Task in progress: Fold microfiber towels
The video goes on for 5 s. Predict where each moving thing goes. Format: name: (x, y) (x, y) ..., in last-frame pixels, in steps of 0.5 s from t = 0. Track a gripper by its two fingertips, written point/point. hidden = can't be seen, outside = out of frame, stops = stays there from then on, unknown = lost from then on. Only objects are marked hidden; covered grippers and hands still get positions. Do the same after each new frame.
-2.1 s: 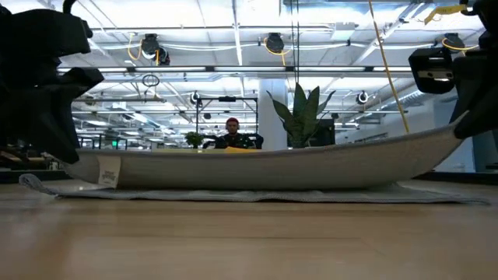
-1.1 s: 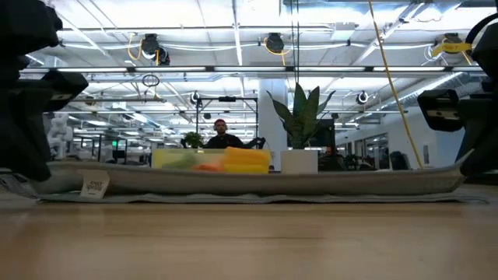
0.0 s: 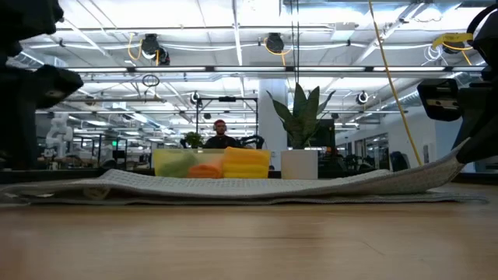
gray waffle towel: (244, 187) (246, 188) (247, 188) (247, 188) (248, 188) (251, 191) (252, 191) (246, 194) (244, 195) (368, 192) (393, 191)
robot's left gripper: (31, 173)/outside (112, 155)/(99, 161) (109, 192)/(98, 203) (130, 146)/(124, 150) (123, 177)/(124, 184) (121, 182)/(122, 186) (145, 171)/(143, 173) (125, 183)/(120, 180) (169, 175)/(165, 177) (193, 136)/(180, 131) (282, 162)/(269, 180)
robot's right gripper: (463, 153)/(463, 153) (463, 153)/(463, 152) (473, 176)/(469, 175) (482, 134)/(445, 137) (368, 170)/(367, 169) (378, 180)/(378, 180) (394, 173)/(394, 173) (363, 174)/(363, 174) (362, 170)/(362, 170) (352, 163)/(352, 163) (395, 112)/(395, 112)

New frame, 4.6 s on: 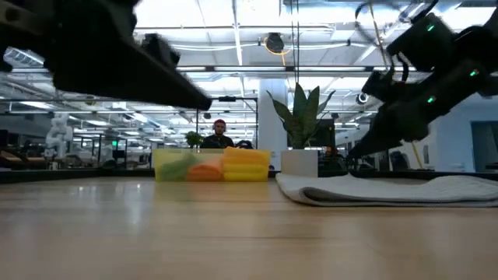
gray waffle towel: (393, 191) (393, 191) (394, 192) (395, 192) (395, 193) (395, 191) (390, 166) (385, 140) (379, 153) (372, 166) (366, 179)
robot's left gripper: (206, 113)/(193, 111) (295, 175)/(283, 196) (313, 191)/(304, 209) (320, 198)/(319, 199) (326, 174)/(326, 177) (326, 174)/(326, 177) (329, 144)/(329, 147) (300, 86)/(300, 89) (287, 123)/(288, 124) (289, 133)/(290, 135) (280, 129)/(282, 131)
robot's right gripper: (351, 157)/(351, 157) (410, 93)/(410, 93) (436, 78)/(436, 78) outside/(484, 113) outside outside/(484, 196) outside (490, 58)/(490, 58) (421, 115)/(421, 115) (395, 131)/(395, 131) (389, 149)/(389, 149)

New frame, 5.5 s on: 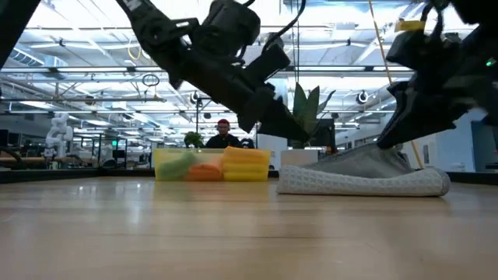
gray waffle towel: (366, 174) (367, 166) (366, 166) (355, 159) (340, 160) (335, 163) (335, 158) (336, 167) (339, 173) (345, 180) (365, 186)
robot's left gripper: (306, 139)/(308, 140) (318, 140)/(315, 156) (298, 161)/(296, 172) (295, 141)/(295, 141) (289, 131)/(290, 132) (293, 136)/(294, 137) (291, 134)/(292, 135) (295, 148)/(296, 149) (294, 147)/(296, 151) (301, 151)/(309, 158) (289, 181)/(291, 187)
robot's right gripper: (381, 144)/(381, 144) (387, 119)/(387, 119) (383, 120)/(383, 120) (374, 98)/(374, 98) (374, 127)/(374, 127) (369, 134)/(369, 134) (365, 114)/(365, 114) (374, 139)/(374, 139) (373, 156)/(373, 156) (371, 148)/(375, 144) (385, 181)/(383, 183)

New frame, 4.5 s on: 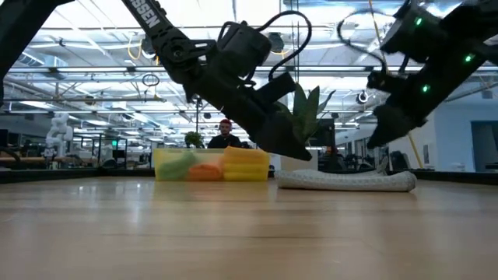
gray waffle towel: (345, 180) (365, 186) (384, 188) (392, 181) (386, 184) (380, 188) (375, 191) (375, 191) (376, 191) (379, 181) (374, 154)
robot's left gripper: (301, 151)/(309, 158) (289, 181)/(291, 187) (286, 179)/(286, 185) (305, 153)/(312, 154) (293, 183)/(300, 186) (278, 183)/(284, 188) (287, 121)/(291, 127) (322, 167)/(309, 188) (313, 187)/(308, 204) (302, 185)/(300, 189) (289, 87)/(287, 86)
robot's right gripper: (371, 148)/(375, 144) (385, 181)/(383, 183) (442, 158)/(441, 158) (434, 140)/(431, 141) (447, 122)/(424, 133) (385, 185)/(384, 185) (394, 138)/(390, 139) outside/(465, 146) (492, 204)/(464, 196) (495, 177)/(490, 177) (496, 103)/(493, 104)

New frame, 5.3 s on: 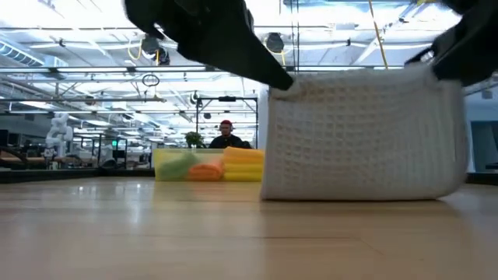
gray waffle towel: (363, 138) (358, 159) (366, 170) (372, 178) (367, 173) (361, 169) (352, 176) (345, 179) (331, 180) (329, 181) (304, 182)
robot's left gripper: (288, 85)/(287, 85) (279, 125)/(280, 125) (289, 146)/(291, 146) (290, 144)/(297, 146) (312, 143)/(320, 144) (304, 123)/(314, 122) (298, 138)/(307, 139) (282, 164)/(291, 167) (257, 179)/(265, 182) (275, 157)/(285, 158) (251, 188)/(258, 193)
robot's right gripper: (433, 69)/(432, 69) (395, 132)/(395, 132) (405, 144)/(405, 144) (406, 165)/(406, 165) (389, 155)/(389, 155) (370, 113)/(370, 114) (369, 148)/(369, 148) (357, 133)/(357, 135) (355, 157)/(355, 158) (350, 155)/(350, 155) (391, 174)/(390, 175)

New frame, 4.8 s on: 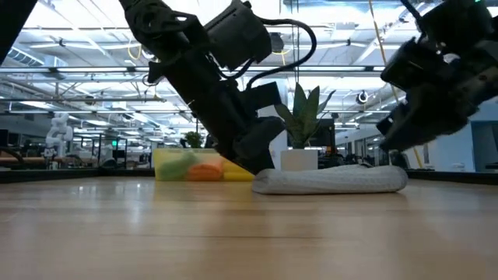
gray waffle towel: (330, 180) (266, 184) (265, 184) (265, 184) (271, 183) (280, 178) (278, 169) (284, 159) (288, 156) (282, 156) (283, 159)
robot's left gripper: (265, 181)/(273, 185) (213, 172)/(217, 178) (202, 149)/(191, 162) (227, 153)/(188, 176) (233, 176)/(211, 207) (232, 185)/(224, 200) (227, 162)/(226, 164) (238, 133)/(237, 134) (244, 129)/(243, 130) (248, 126)/(246, 127) (250, 121)/(258, 137)
robot's right gripper: (380, 144)/(379, 144) (341, 163)/(340, 163) (336, 166)/(336, 166) (340, 168)/(340, 168) (340, 168)/(340, 168) (340, 168)/(340, 168) (353, 148)/(352, 149) (337, 107)/(325, 107) (287, 142)/(282, 131) (286, 146)/(285, 145) (285, 150)/(285, 149)

